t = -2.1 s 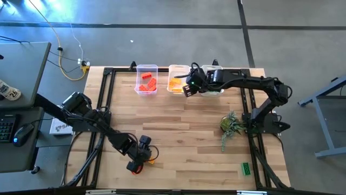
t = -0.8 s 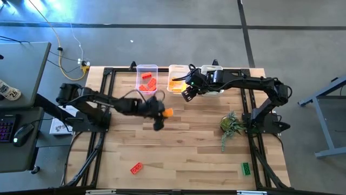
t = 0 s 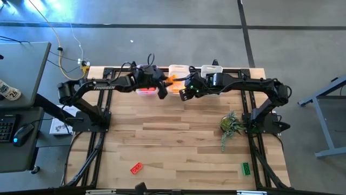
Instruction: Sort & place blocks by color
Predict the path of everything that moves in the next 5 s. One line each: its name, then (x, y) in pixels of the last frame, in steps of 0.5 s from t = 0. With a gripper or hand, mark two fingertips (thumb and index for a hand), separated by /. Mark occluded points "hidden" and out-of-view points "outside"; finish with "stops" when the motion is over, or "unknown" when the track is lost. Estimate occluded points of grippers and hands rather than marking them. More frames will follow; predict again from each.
hand on the right: outside outside outside outside outside outside outside outside (264, 23)/(259, 25) (303, 63)/(297, 66) (342, 129)/(335, 134)
robot's left gripper: (171, 80)/(172, 83) (174, 79)/(175, 82) (176, 80)/(177, 85) (170, 83)/(172, 88) (167, 81)/(169, 87) (168, 81)/(170, 87) (168, 83)/(170, 89) (163, 85)/(166, 91) (155, 89)/(159, 94) (144, 97)/(148, 103) (143, 107)/(145, 113)
robot's right gripper: (186, 94)/(191, 92) (183, 108)/(189, 107) (183, 122)/(189, 121) (187, 120)/(193, 118) (196, 136)/(202, 133) (208, 147)/(215, 145) (221, 150)/(228, 148) (225, 144)/(232, 141) (225, 139)/(231, 135) (231, 137)/(237, 135) (233, 142)/(241, 141)

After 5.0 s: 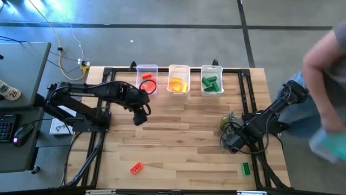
green block: (246, 168) hidden hidden hidden hidden hidden hidden (237, 176) (231, 172) hidden hidden
robot's right gripper: (233, 142)/(241, 141) (232, 152)/(240, 151) (237, 161)/(245, 160) (243, 169)/(251, 167) (244, 169)/(252, 166) (239, 171)/(247, 169) (239, 171)/(247, 169) (230, 175)/(237, 173) (221, 171)/(229, 169) stops

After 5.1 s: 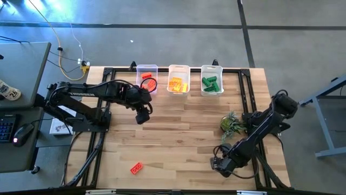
green block: hidden hidden hidden hidden hidden hidden (198, 100) (204, 87) (207, 80) stops
robot's left gripper: (147, 104)/(149, 111) (147, 104)/(149, 111) (147, 104)/(149, 111) (147, 104)/(149, 110) (147, 104)/(149, 110) (147, 104)/(149, 110) (147, 104)/(149, 110) (145, 106)/(149, 111) (141, 112)/(146, 117) (139, 125)/(144, 130) (136, 137)/(142, 143)
robot's right gripper: (220, 167)/(228, 167) (222, 167)/(230, 167) (226, 166)/(234, 165) (226, 167)/(234, 166) (225, 170)/(231, 169) (207, 157)/(210, 158) (194, 121)/(198, 121) (203, 85)/(206, 84) (210, 83)/(212, 81) (208, 84)/(213, 80) (207, 82)/(212, 79)

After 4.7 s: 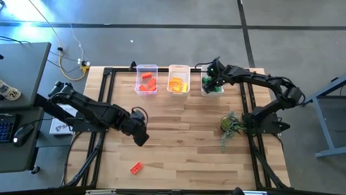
red block: (136, 168) (136, 168) (136, 168) hidden hidden hidden hidden (153, 99) (151, 92) (149, 84) (147, 75)
robot's left gripper: (138, 130)/(143, 135) (136, 140)/(142, 146) (137, 153)/(142, 160) (137, 163)/(141, 170) (136, 163)/(141, 170) (139, 160)/(141, 164) (148, 136)/(150, 139) (156, 102)/(158, 104) (150, 82)/(153, 84) (145, 76)/(150, 78) (151, 78)/(155, 82)
robot's right gripper: (207, 86)/(212, 82) (207, 82)/(212, 79) (206, 87)/(211, 84) (206, 86)/(211, 84) (206, 86)/(211, 85) (205, 87)/(211, 85) (206, 87)/(211, 84) (210, 84)/(216, 81) (213, 79)/(219, 76) (211, 79)/(217, 76) (204, 87)/(210, 85)

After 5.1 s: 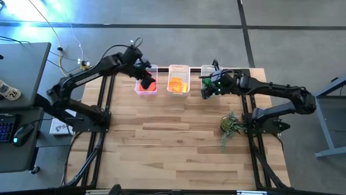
robot's left gripper: (152, 77)/(155, 81) (147, 92)/(147, 99) (138, 102)/(137, 109) (136, 99)/(136, 104) (138, 100)/(138, 105) stops
robot's right gripper: (202, 89)/(207, 87) (191, 95)/(195, 93) (188, 101)/(192, 98) (192, 98)/(195, 94) (217, 90)/(220, 84) (223, 95)/(227, 90) (218, 112)/(218, 106) (219, 120)/(217, 113) stops

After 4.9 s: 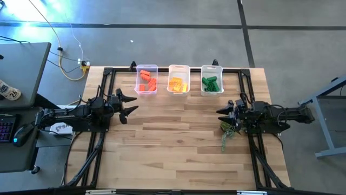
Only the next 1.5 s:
hand on the left: outside outside (3, 142)/(15, 134) (10, 137)/(22, 129)

